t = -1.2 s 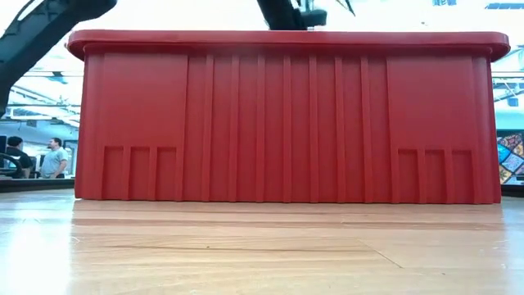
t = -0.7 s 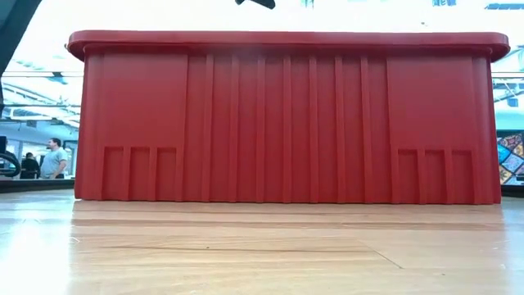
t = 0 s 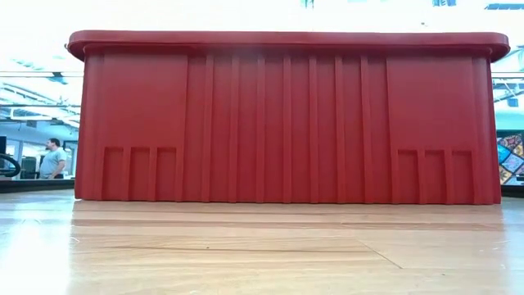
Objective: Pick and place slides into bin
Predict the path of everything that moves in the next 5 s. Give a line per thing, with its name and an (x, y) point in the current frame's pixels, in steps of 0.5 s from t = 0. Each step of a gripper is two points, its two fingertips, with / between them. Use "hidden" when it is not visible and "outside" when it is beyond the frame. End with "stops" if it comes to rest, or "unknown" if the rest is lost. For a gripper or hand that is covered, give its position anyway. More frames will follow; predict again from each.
left gripper: outside (97, 5)/(91, 3) (79, 13)/(74, 14) (73, 28)/(67, 32) (80, 35)/(72, 42) (83, 25)/(75, 41) (87, 18)/(81, 42) (90, 24)/(83, 53) (83, 29)/(76, 64) (79, 37)/(70, 73) (75, 46)/(65, 82)
right gripper: outside (459, 8)/(464, 13) (458, 11)/(463, 16) (452, 22)/(458, 29) (453, 28)/(459, 36) (481, 27)/(486, 33) (505, 27)/(509, 30) stops

